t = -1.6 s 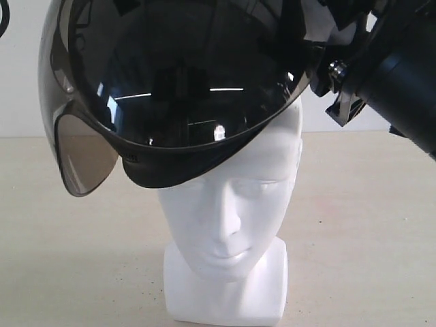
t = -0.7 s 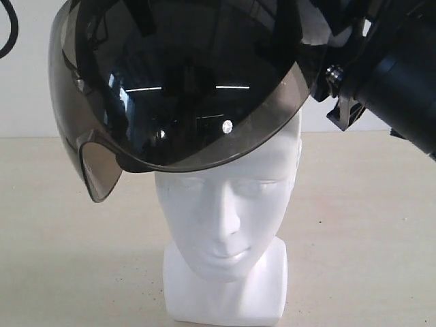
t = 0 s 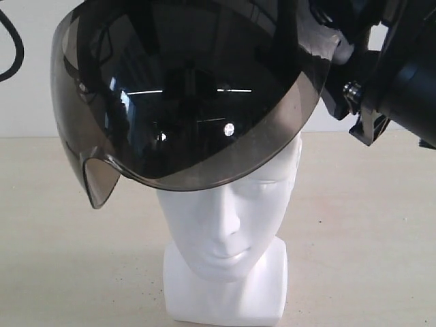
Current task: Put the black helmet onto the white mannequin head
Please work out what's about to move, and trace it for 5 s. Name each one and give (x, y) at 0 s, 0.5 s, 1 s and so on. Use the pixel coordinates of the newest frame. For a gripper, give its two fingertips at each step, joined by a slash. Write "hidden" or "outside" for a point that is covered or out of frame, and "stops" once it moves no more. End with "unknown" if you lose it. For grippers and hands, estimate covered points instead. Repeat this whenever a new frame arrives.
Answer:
black helmet with tinted visor: (193, 86) (205, 116) (218, 147) (218, 148) (218, 149) (217, 149) (217, 149) (217, 149) (218, 149) (219, 146) (222, 142)
left gripper: outside outside (287, 26)/(287, 14) (294, 18)/(294, 7) (298, 9)/(297, 2) (299, 5)/(297, 0) (300, 4)/(297, 0) (300, 3)/(297, 0) (300, 4)/(297, 0) (286, 10)/(285, 3) (256, 11)/(255, 4)
right gripper: (305, 63)/(315, 14) (287, 83)/(294, 67) (270, 104)/(274, 121) outside outside outside (320, 46)/(334, 99) (315, 56)/(335, 102) (307, 72)/(324, 115) (308, 92)/(317, 131) (316, 99)/(326, 133)

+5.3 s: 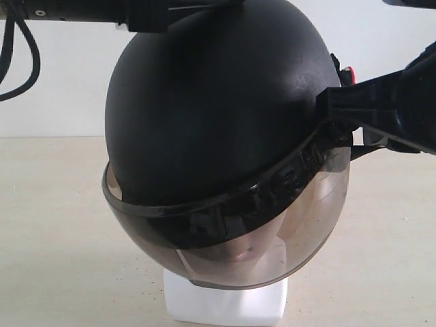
black helmet with tinted visor: (225, 140) (228, 139) (231, 138) (233, 138) (236, 137) (234, 136) (230, 136) (232, 136) (232, 138) (226, 142) (223, 143)
right gripper: (319, 102)/(331, 134) (320, 104)/(334, 134) (329, 96)/(341, 132) (337, 89)/(347, 131) (345, 82)/(354, 129) (344, 82)/(353, 129) (340, 82)/(349, 129) (340, 78)/(350, 127) (358, 73)/(366, 97) (386, 51)/(394, 29) outside

